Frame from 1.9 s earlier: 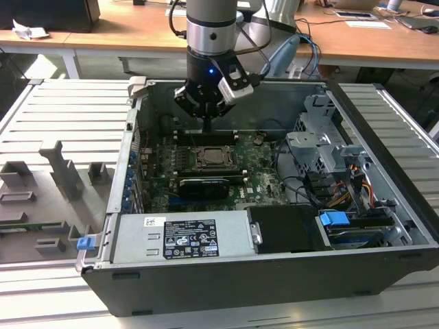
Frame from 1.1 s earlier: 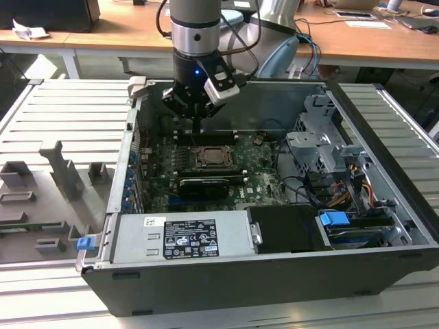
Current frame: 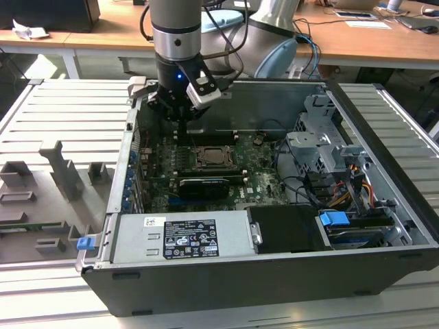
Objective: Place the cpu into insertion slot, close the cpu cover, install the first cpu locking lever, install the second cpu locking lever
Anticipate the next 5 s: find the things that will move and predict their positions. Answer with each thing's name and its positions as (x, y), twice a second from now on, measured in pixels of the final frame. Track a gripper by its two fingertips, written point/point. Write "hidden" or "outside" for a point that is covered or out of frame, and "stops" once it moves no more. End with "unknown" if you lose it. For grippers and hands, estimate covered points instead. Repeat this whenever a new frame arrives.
first metal CPU locking lever: (193, 141) (193, 141) (193, 140) (194, 140) (194, 139) (195, 138) (198, 138) (205, 139) (207, 140) stops
gripper: (183, 135)/(183, 135) (183, 133)/(182, 133) (183, 132)/(182, 132) (185, 131)/(185, 131) (186, 132)/(186, 132) (187, 132)/(187, 132) (191, 133)/(190, 133) (197, 133)/(196, 133) (203, 133)/(203, 133) (206, 132)/(206, 132) (209, 131)/(208, 131)

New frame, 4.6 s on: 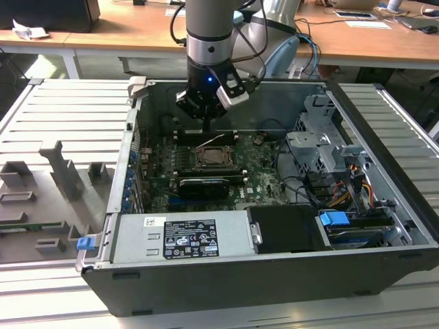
gripper: (206, 131)/(206, 131) (209, 132)/(209, 132) (209, 134)/(209, 134) (210, 134)/(210, 134) (210, 134)/(210, 135) (210, 135)/(210, 135) (211, 135)/(210, 135) (213, 136)/(213, 136) (214, 137)/(214, 137) (216, 138)/(216, 138) (218, 141)/(218, 141)

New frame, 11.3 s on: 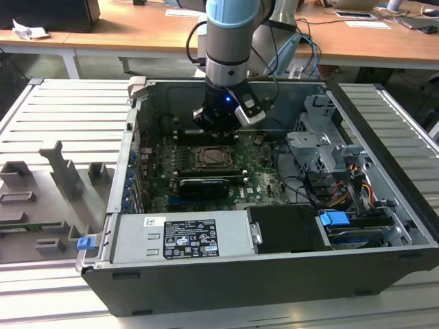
gripper: (220, 144)/(219, 144) (220, 145)/(220, 145) (220, 144)/(220, 144) (221, 139)/(220, 139) (221, 134)/(221, 134) (222, 136)/(221, 136) (222, 140)/(222, 140) (223, 146)/(223, 146) (223, 149)/(223, 149) (223, 152)/(223, 152) (222, 155)/(222, 155)

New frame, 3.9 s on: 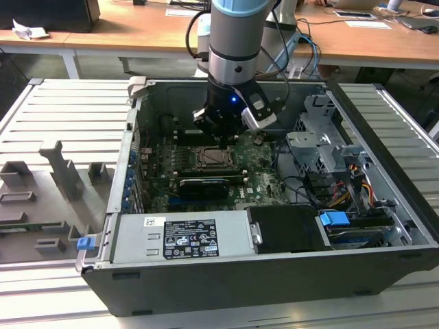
gripper: (223, 148)/(223, 148) (223, 151)/(223, 151) (223, 155)/(223, 155) (217, 158)/(216, 158) (211, 160)/(210, 160) (209, 162)/(209, 162) (205, 164)/(204, 164) (202, 167)/(202, 167) (201, 170)/(201, 170) stops

